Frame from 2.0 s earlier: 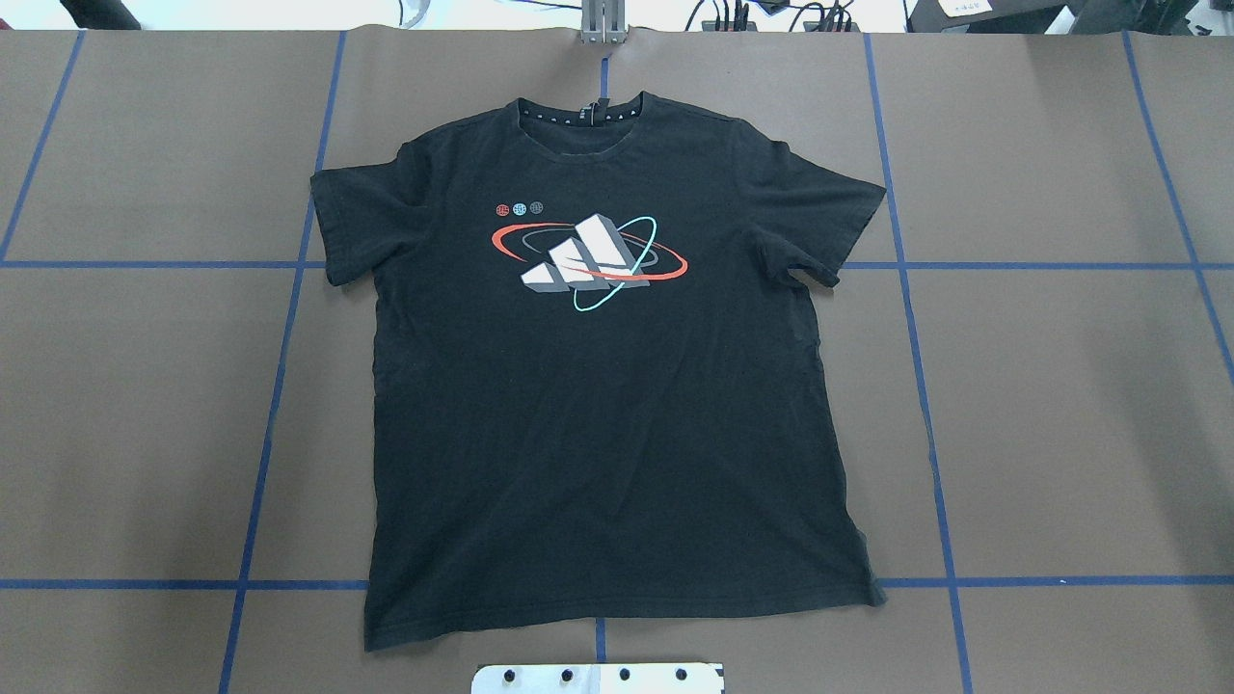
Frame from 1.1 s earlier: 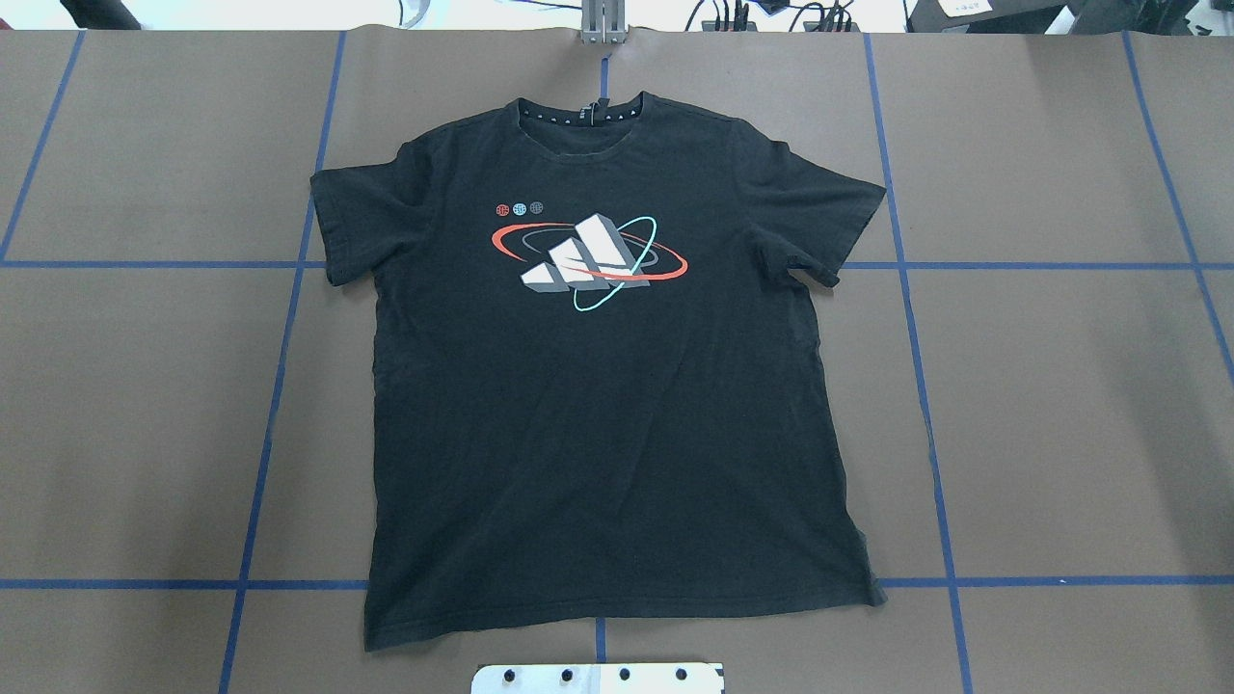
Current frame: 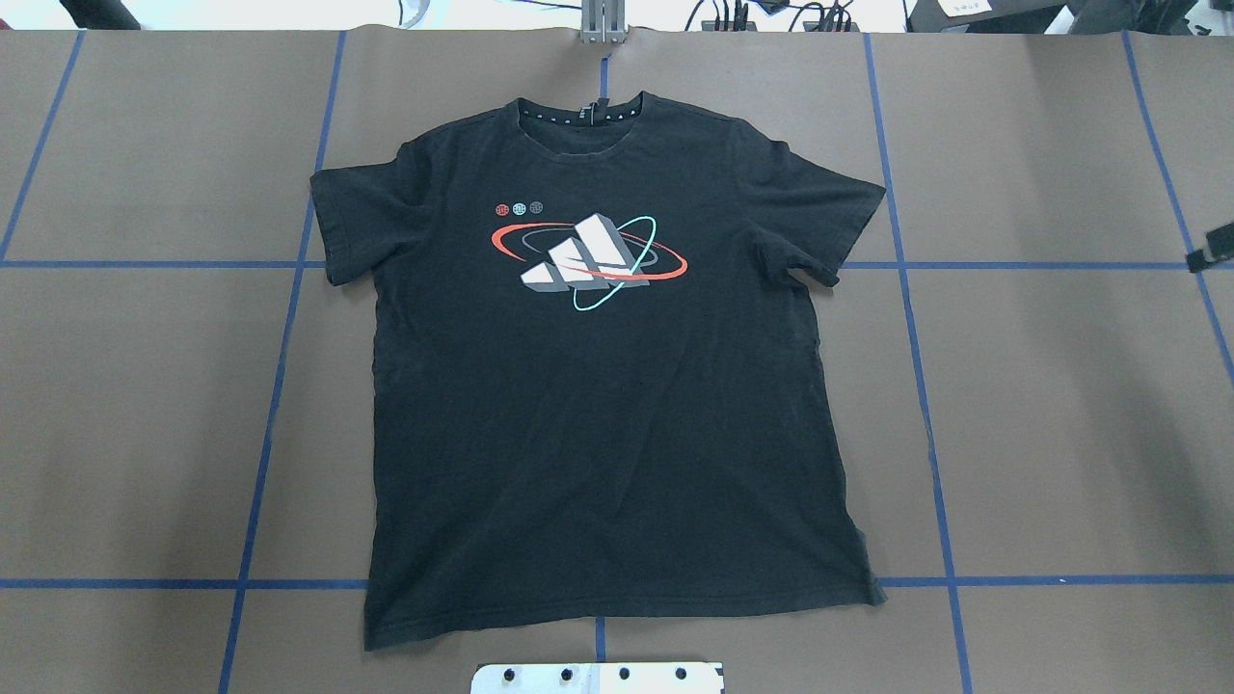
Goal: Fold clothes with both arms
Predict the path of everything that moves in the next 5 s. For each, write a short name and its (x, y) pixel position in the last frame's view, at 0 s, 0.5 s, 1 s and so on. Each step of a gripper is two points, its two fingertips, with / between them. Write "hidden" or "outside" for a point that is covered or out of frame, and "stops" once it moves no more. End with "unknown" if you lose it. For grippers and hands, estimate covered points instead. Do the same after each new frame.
robot's right gripper: (1174, 256)/outside (996, 188)/(1064, 189) (905, 177)/(964, 186) (868, 187)/(919, 196) (861, 183)/(905, 190) (863, 184)/(901, 190) (863, 188)/(898, 193) (878, 190)/(882, 191) (851, 171)/(851, 171) (750, 188)/(750, 188) (691, 200)/(691, 200)

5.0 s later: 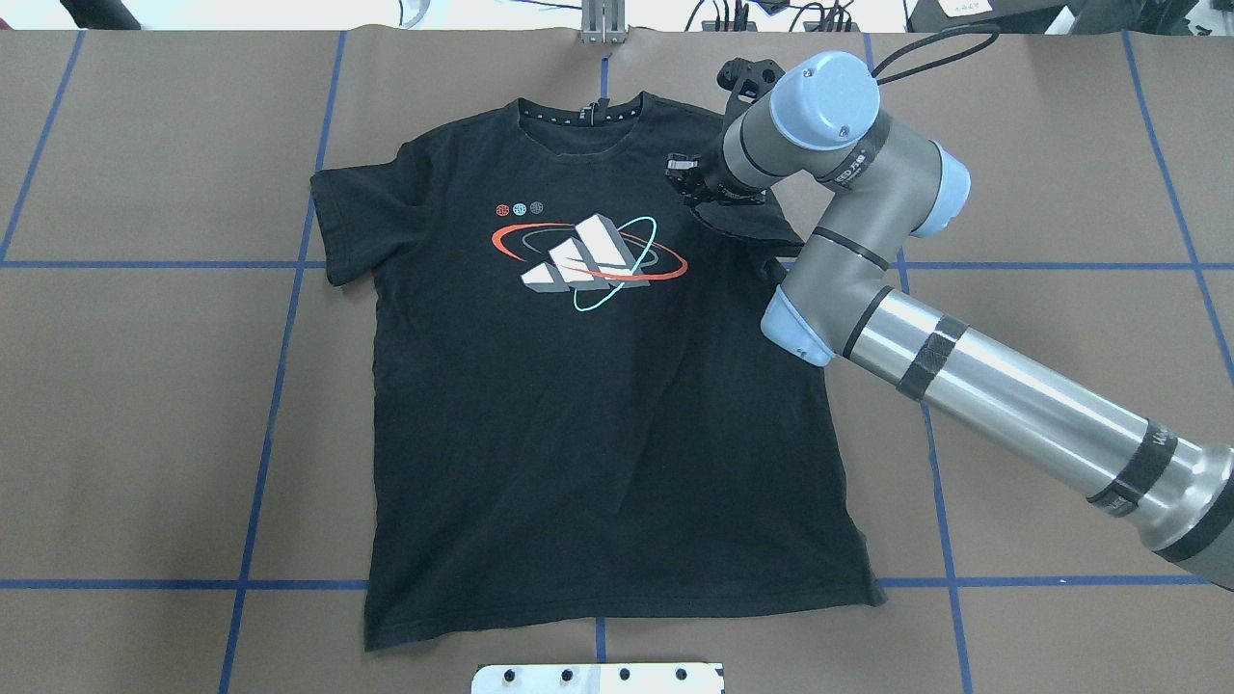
robot's left gripper: outside outside outside outside outside outside (109, 130)/(166, 140) (207, 144)/(256, 149) (272, 169)/(315, 171) (302, 181)/(329, 183) (305, 180)/(330, 183)
robot's right gripper: (690, 200)/(691, 200) (683, 193)/(683, 193) (667, 183)/(667, 183) (657, 174)/(657, 174) (636, 167)/(656, 176) (640, 192)/(701, 219) (718, 255)/(784, 285) (752, 278)/(819, 308) (760, 282)/(826, 312) stops

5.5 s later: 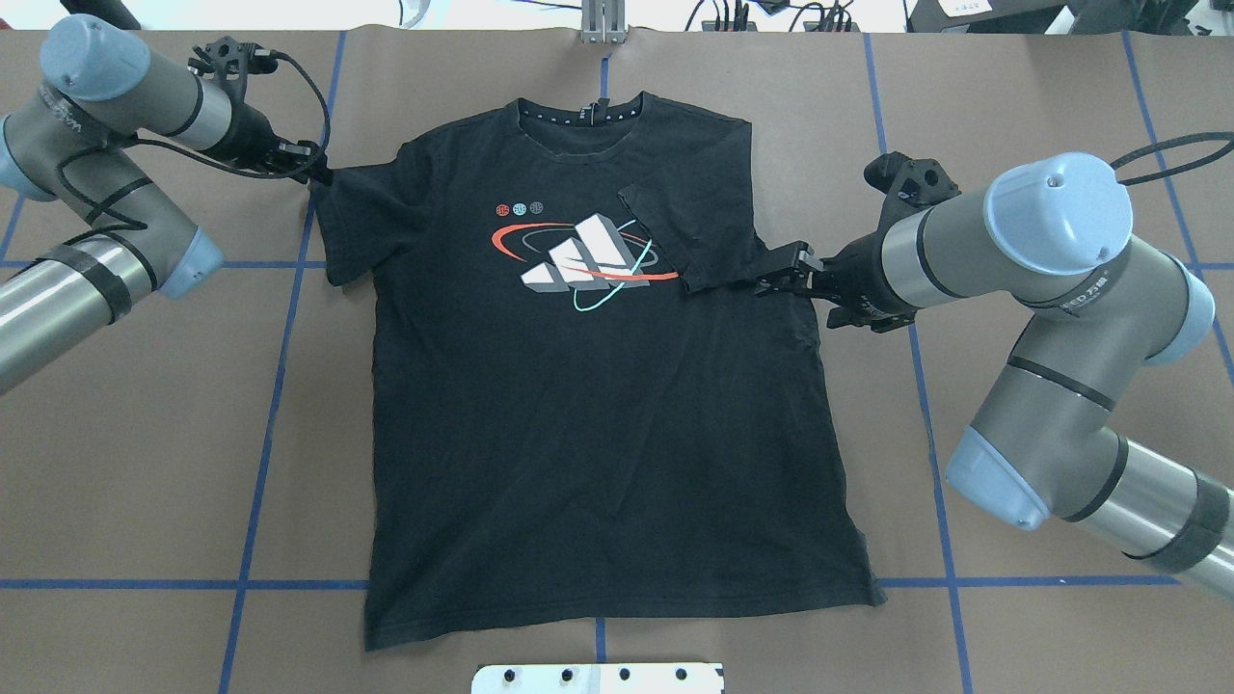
robot's left gripper: (308, 178)/(331, 181) (311, 175)/(331, 176) (319, 169)/(319, 169) (313, 179)/(314, 179) (327, 189)/(328, 189) (416, 201)/(416, 201) (471, 188)/(471, 188) (488, 178)/(488, 178) (489, 177)/(494, 175) (470, 191)/(521, 163) (439, 217)/(493, 186)
robot's right gripper: (761, 290)/(827, 319) (757, 294)/(823, 322) (754, 297)/(820, 325) (750, 296)/(817, 323) (749, 296)/(815, 324) (753, 298)/(819, 325) (754, 299)/(820, 326) (753, 299)/(819, 326) (751, 299)/(818, 327) (754, 302)/(819, 334) (779, 402)/(843, 438)

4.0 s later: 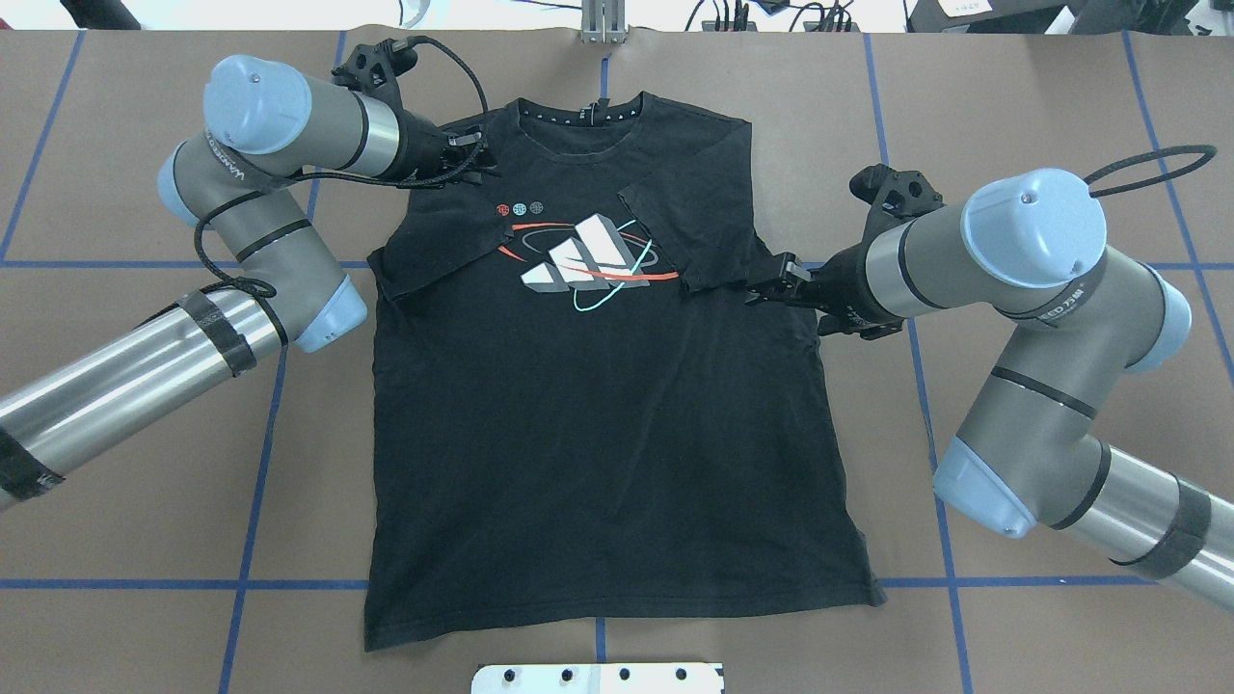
robot's left gripper: (488, 177)/(495, 174) (469, 192)/(521, 164) (438, 218)/(492, 186) (418, 232)/(473, 200) (416, 236)/(470, 205) (415, 239)/(469, 208) (413, 240)/(467, 209) (413, 241)/(467, 210) (407, 256)/(460, 222) (345, 354)/(398, 319) (354, 474)/(415, 434)
robot's right gripper: (751, 299)/(818, 327) (754, 302)/(819, 335) (781, 408)/(845, 444) (825, 537)/(887, 568) (842, 567)/(899, 594) (843, 570)/(896, 595) (843, 573)/(889, 595) (856, 584)/(868, 590) (859, 603)/(861, 604) (866, 645)/(868, 646) (870, 649)/(872, 650)

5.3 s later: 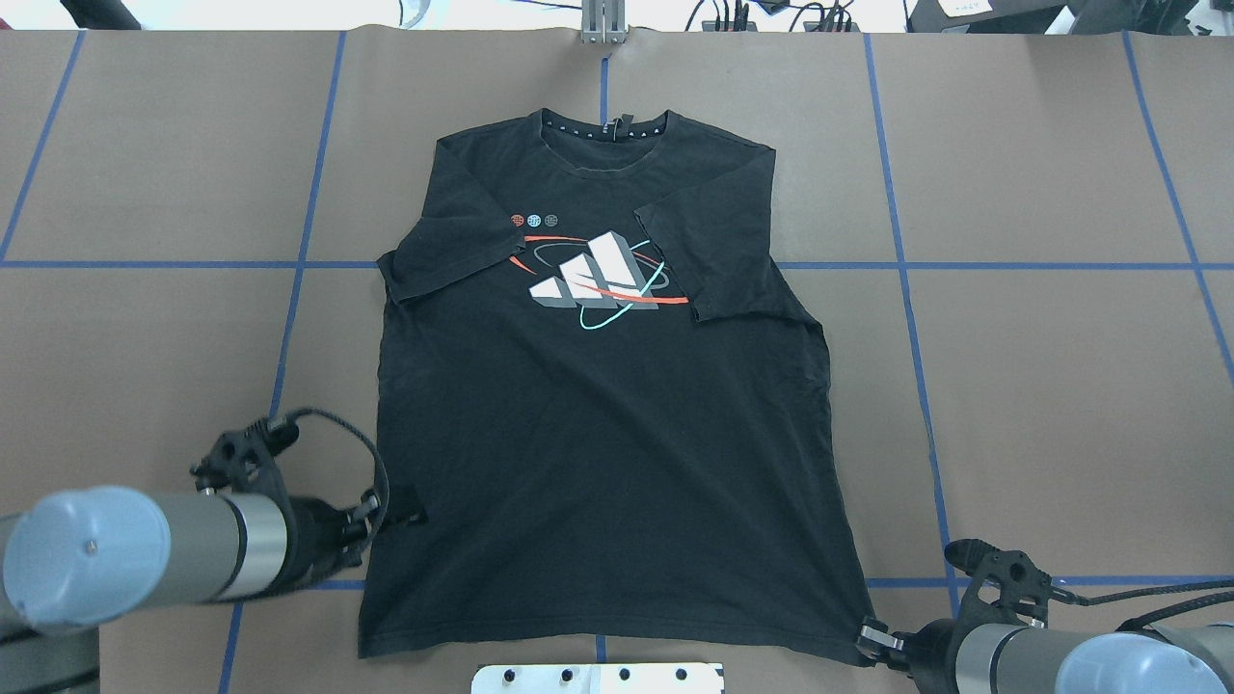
black printed t-shirt: (605, 397) (605, 397) (605, 397) (605, 397) (605, 397) (605, 397) (605, 399) (602, 409) (600, 420) (600, 403) (598, 342)
robot's left gripper: (359, 548)/(422, 509) (346, 614)/(401, 581) (337, 658)/(391, 624) (341, 667)/(391, 635) (340, 657)/(388, 626) (345, 652)/(385, 626) (368, 638)/(368, 637) (333, 657)/(334, 656) (335, 660)/(335, 659) (318, 505)/(319, 504) (305, 362)/(306, 362)
robot's right gripper: (869, 649)/(871, 650) (867, 650)/(869, 651) (867, 649)/(869, 650) (867, 648)/(869, 649) (867, 647)/(869, 648) (867, 647)/(869, 648) (867, 647)/(869, 648) (870, 647)/(872, 648) (881, 640)/(884, 642) (862, 519)/(864, 520) (842, 366)/(844, 367)

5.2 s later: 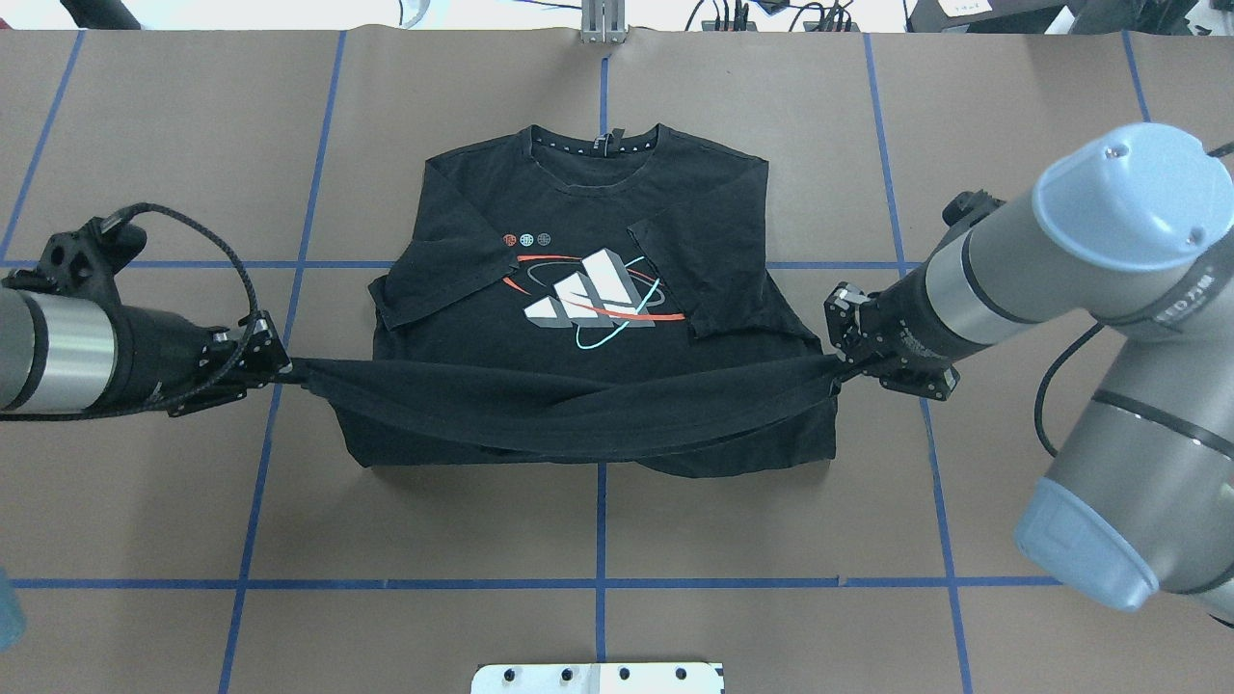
black printed t-shirt: (598, 310) (598, 287) (584, 272) (579, 263) (572, 257) stops
robot's left gripper: (315, 324)/(315, 324) (341, 241)/(342, 241) (335, 175)/(336, 174) (345, 160)/(346, 160) (341, 159)/(342, 159) (346, 149)/(347, 149) (348, 142)/(356, 136) (338, 137)/(359, 121) (336, 125)/(356, 108) (317, 120)/(338, 103) (314, 121)/(335, 103)
robot's right gripper: (854, 335)/(857, 337) (865, 273)/(867, 274) (835, 228)/(837, 229) (815, 206)/(817, 207) (794, 185)/(796, 186) (788, 170)/(790, 171) (783, 166)/(787, 169) (754, 143)/(777, 159) (769, 188)/(797, 211) (762, 295)/(799, 326) (739, 345)/(775, 379)

